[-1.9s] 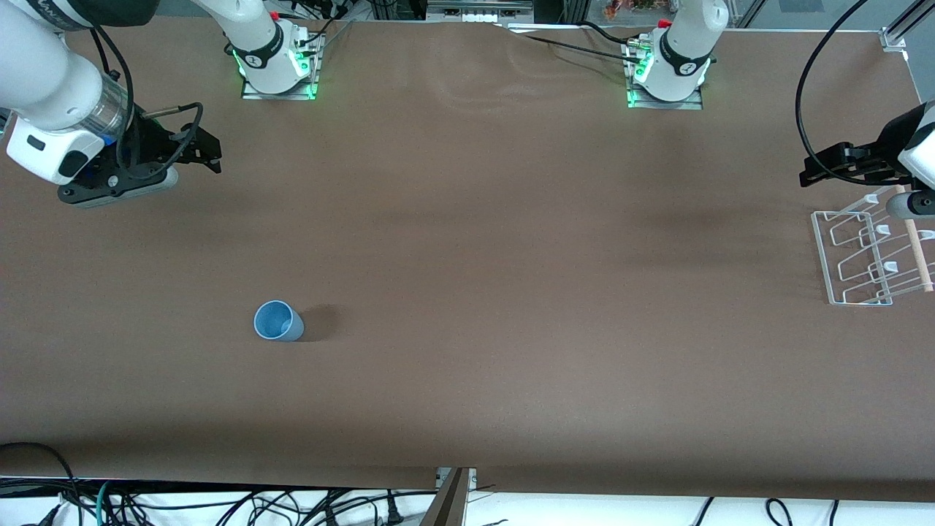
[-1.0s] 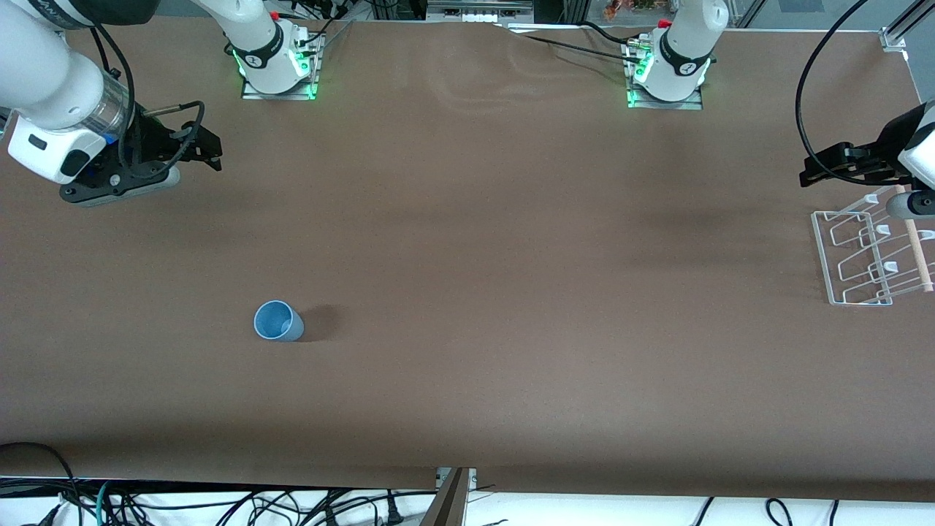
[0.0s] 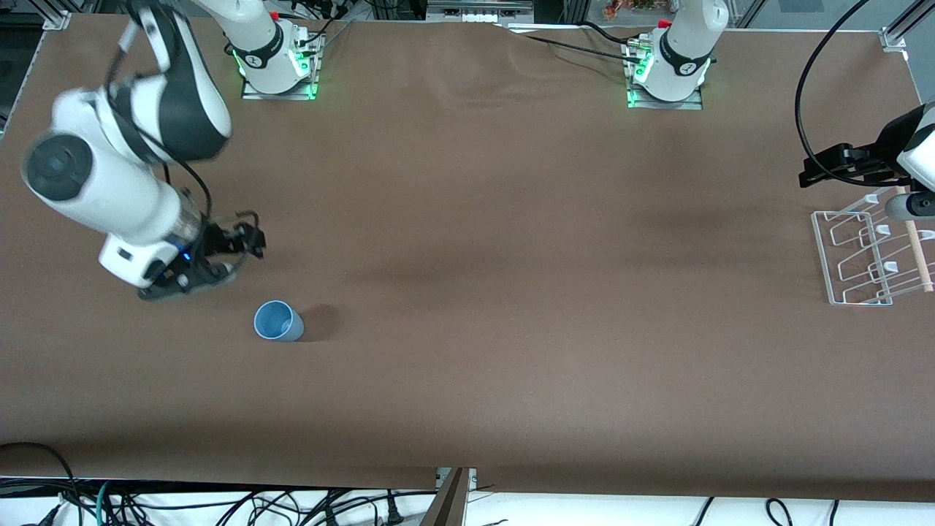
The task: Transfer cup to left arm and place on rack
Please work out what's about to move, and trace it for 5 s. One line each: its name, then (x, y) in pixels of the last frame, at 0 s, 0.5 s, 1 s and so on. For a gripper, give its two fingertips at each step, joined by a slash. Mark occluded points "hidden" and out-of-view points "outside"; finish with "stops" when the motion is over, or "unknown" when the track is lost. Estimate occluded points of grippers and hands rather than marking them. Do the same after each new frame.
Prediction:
blue plastic cup: (278, 321) (278, 321) (277, 320) (276, 319) (298, 306) (345, 283) (420, 257) (496, 230) (553, 210) (557, 208) (560, 206)
robot's left gripper: (803, 180)/(863, 178) (802, 182)/(861, 180) (793, 181)/(850, 180) (784, 181)/(838, 184) (773, 176)/(823, 196) (744, 184)/(775, 228) (697, 192)/(709, 241) (654, 193)/(656, 241) (610, 187)/(609, 235) (589, 189)/(588, 236) (562, 185)/(563, 230)
robot's right gripper: (209, 267)/(258, 254) (241, 315)/(283, 303) (226, 323)/(268, 310) (244, 326)/(270, 319) (272, 315)/(274, 314) (347, 278)/(349, 278) (456, 226)/(458, 227) (536, 205)/(537, 206) (556, 194)/(557, 195) stops

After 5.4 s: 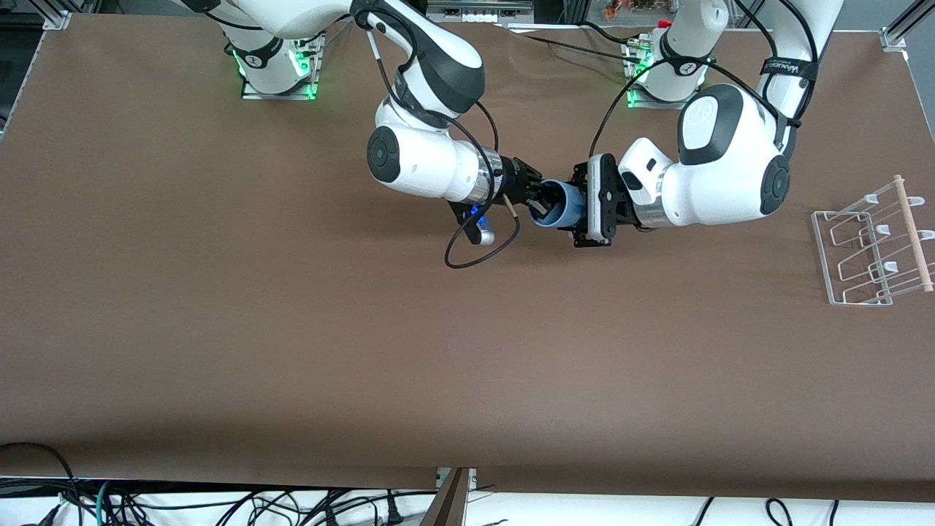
blue plastic cup: (562, 205) (580, 209) (653, 222) (750, 229) (801, 228) hidden hidden hidden (927, 260) (909, 265) (868, 272)
robot's left gripper: (561, 189)/(561, 226) (567, 189)/(567, 227) (643, 202)/(645, 236) (767, 209)/(775, 242) (862, 201)/(874, 234) outside outside outside outside outside outside
robot's right gripper: (561, 194)/(562, 195) (555, 192)/(567, 208) (480, 202)/(506, 239) (350, 193)/(390, 211) (235, 163)/(286, 162) (185, 185)/(241, 179) (163, 198)/(221, 193) (142, 197)/(202, 193) (143, 197)/(203, 193) (147, 197)/(206, 193) (154, 204)/(213, 198)

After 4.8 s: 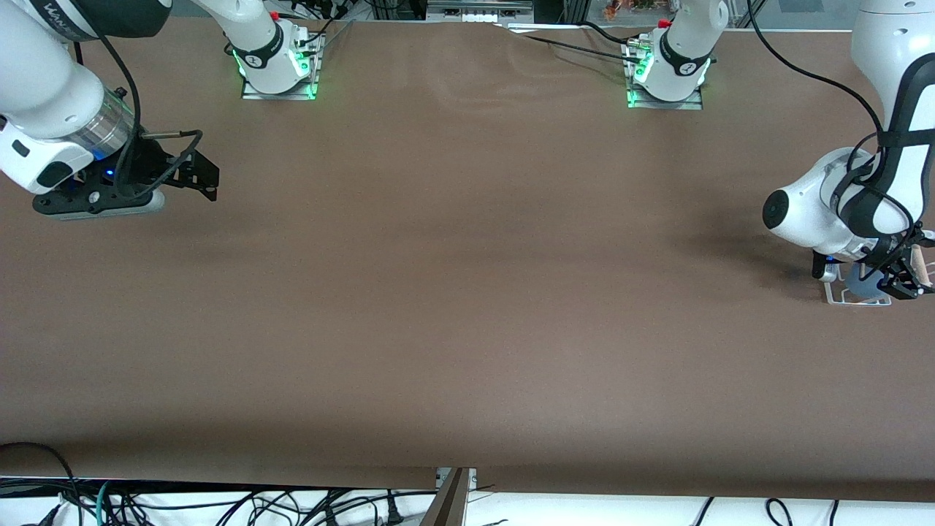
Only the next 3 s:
robot's left gripper: outside/(934, 289) (929, 240)/outside (901, 236)/outside (858, 212)/(924, 229) (823, 198)/(881, 204) (813, 189)/(870, 190) (804, 187)/(861, 189)
robot's right gripper: (152, 201)/(211, 196) (157, 204)/(216, 198) (187, 208)/(245, 198) stops

